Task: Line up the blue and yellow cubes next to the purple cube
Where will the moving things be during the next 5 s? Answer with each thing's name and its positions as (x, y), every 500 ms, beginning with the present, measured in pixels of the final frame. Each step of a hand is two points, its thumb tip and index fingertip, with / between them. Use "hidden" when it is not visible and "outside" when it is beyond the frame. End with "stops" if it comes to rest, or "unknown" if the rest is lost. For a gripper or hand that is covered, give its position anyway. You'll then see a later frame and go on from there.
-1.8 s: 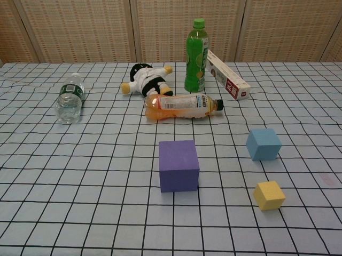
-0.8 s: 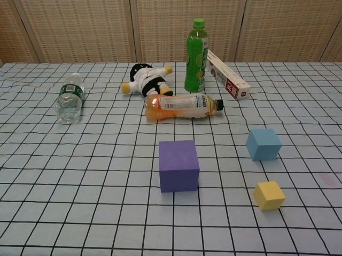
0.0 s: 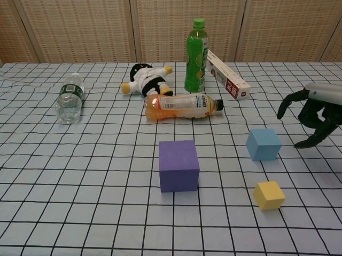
blue cube: (263, 145) (263, 145) (264, 142) (256, 139) (241, 147) (227, 156) (217, 162) (213, 166) (211, 168) stops
black and silver robot hand: (295, 146)/(279, 118) (282, 153)/(267, 127) (278, 150)/(273, 127) (270, 146)/(267, 124) (255, 154)/(251, 132) (241, 162)/(236, 140) (231, 168)/(225, 146) (225, 170)/(219, 149) (224, 172)/(219, 152) (225, 172)/(220, 153) (233, 160)/(227, 149)

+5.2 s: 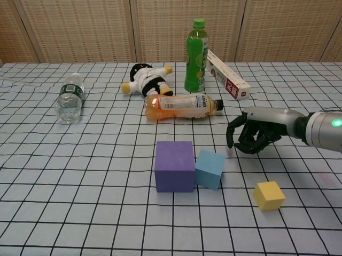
blue cube: (209, 170) (209, 170) (209, 170) (209, 170) (206, 171) (205, 172) stops
black and silver robot hand: (235, 145)/(230, 148) (230, 142)/(224, 153) (224, 146)/(218, 155) (219, 149)/(213, 156) (215, 149)/(209, 157) (213, 149)/(206, 157) (210, 149)/(203, 157) (211, 149)/(204, 158) (217, 147)/(210, 157) (237, 149)/(230, 146) (288, 171)/(269, 150)

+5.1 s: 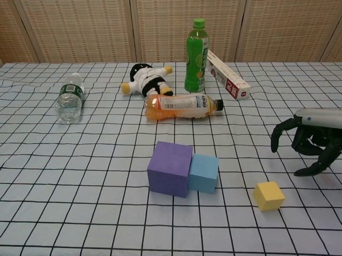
yellow cube: (269, 196) (269, 196) (271, 198) (271, 196) (260, 187) (241, 181) (231, 181) (228, 178) (225, 178) stops
black and silver robot hand: (295, 174)/(274, 151) (303, 201)/(271, 171) (296, 210)/(267, 181) (284, 207)/(268, 183) (269, 196)/(260, 174) (248, 189)/(242, 169) (238, 188)/(233, 168) (234, 186)/(229, 166) (232, 185)/(223, 164) (237, 180)/(221, 161) (249, 165)/(237, 167)

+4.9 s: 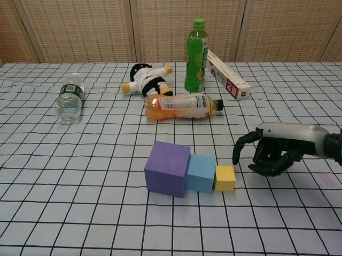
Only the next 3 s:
yellow cube: (224, 179) (224, 179) (221, 178) (219, 177) stops
black and silver robot hand: (248, 166)/(235, 164) (251, 161)/(244, 176) (244, 167)/(236, 181) (241, 167)/(232, 181) (240, 168)/(231, 182) (260, 165)/(248, 177) outside

